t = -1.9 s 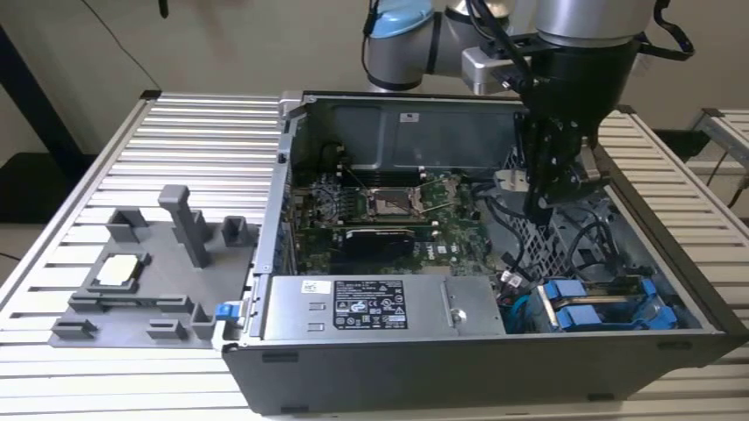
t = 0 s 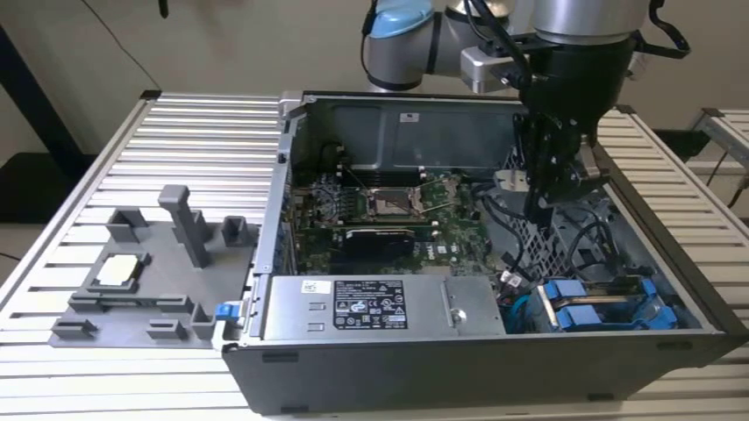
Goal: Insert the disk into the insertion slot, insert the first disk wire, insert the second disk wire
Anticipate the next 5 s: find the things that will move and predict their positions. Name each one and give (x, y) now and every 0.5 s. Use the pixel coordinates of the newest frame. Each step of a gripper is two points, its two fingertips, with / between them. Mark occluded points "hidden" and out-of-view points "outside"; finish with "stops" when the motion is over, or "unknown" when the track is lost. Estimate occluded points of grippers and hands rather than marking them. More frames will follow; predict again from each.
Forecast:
gripper: (535, 215)/(539, 220) (535, 215)/(539, 220) (534, 213)/(541, 222) (535, 210)/(543, 219) (534, 213)/(542, 221) (534, 213)/(541, 222) (534, 214)/(541, 222) (536, 216)/(539, 220) (538, 219)/(541, 223) (546, 229)/(550, 233) (556, 238)/(560, 242)

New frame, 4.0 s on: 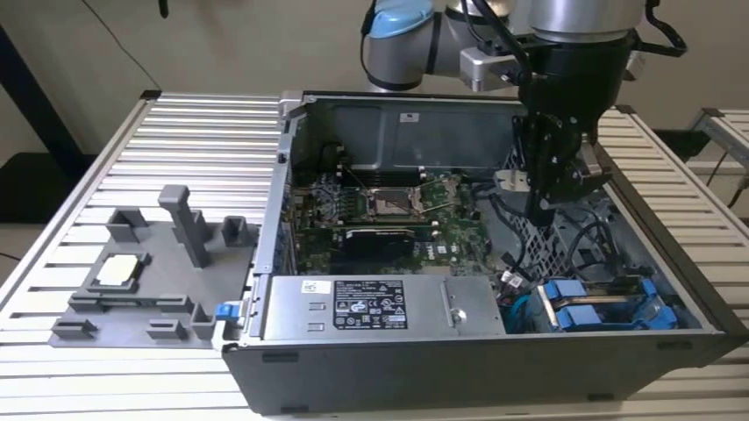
black disk cable: (516, 212) (520, 216) (525, 220) (529, 222) (534, 225) (538, 228) (543, 230) (545, 232) (548, 233) (554, 235) (559, 237)
gripper: (538, 219)/(541, 223) (546, 229)/(550, 233) (556, 238)/(560, 242) (567, 248)/(571, 252) (579, 258)/(583, 262) (584, 263)/(588, 268) (581, 258)/(585, 263) (576, 251)/(580, 256) (583, 261)/(587, 267) (591, 273)/(595, 279) (593, 277)/(597, 283)

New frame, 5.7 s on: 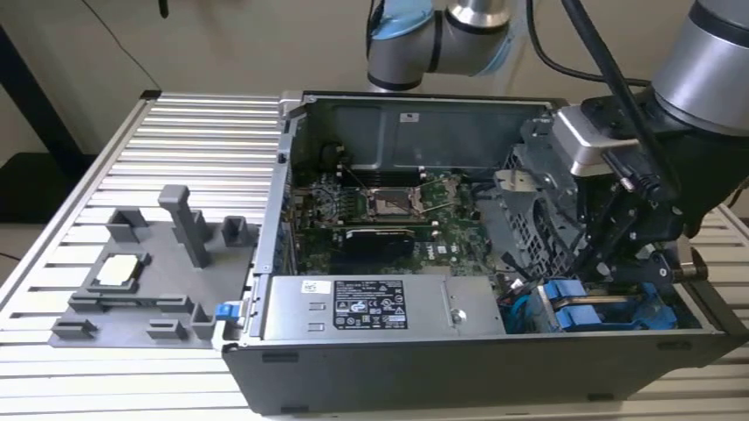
gripper: (587, 269)/(591, 275) (591, 269)/(594, 275) (595, 268)/(599, 274) (601, 267)/(605, 272) (601, 261)/(605, 267) (605, 265)/(609, 271) (606, 268)/(609, 274) stops

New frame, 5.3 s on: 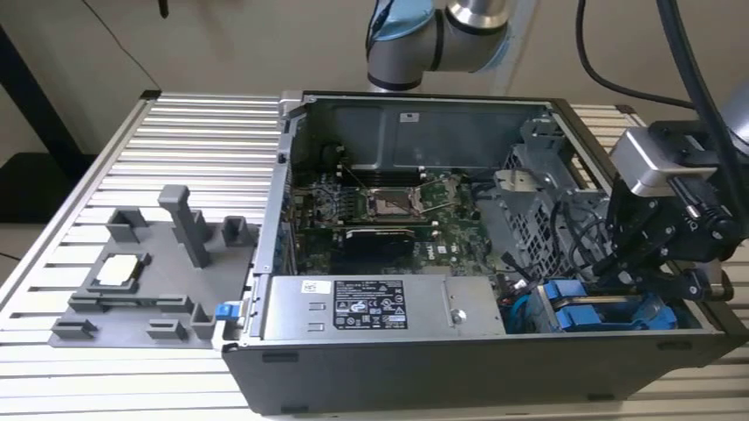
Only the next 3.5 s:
gripper: (605, 274)/(609, 280) (604, 275)/(608, 281) (604, 275)/(607, 281) (603, 277)/(606, 283) (602, 277)/(606, 283) (601, 272)/(608, 286) (613, 258)/(620, 272) (617, 253)/(624, 267)

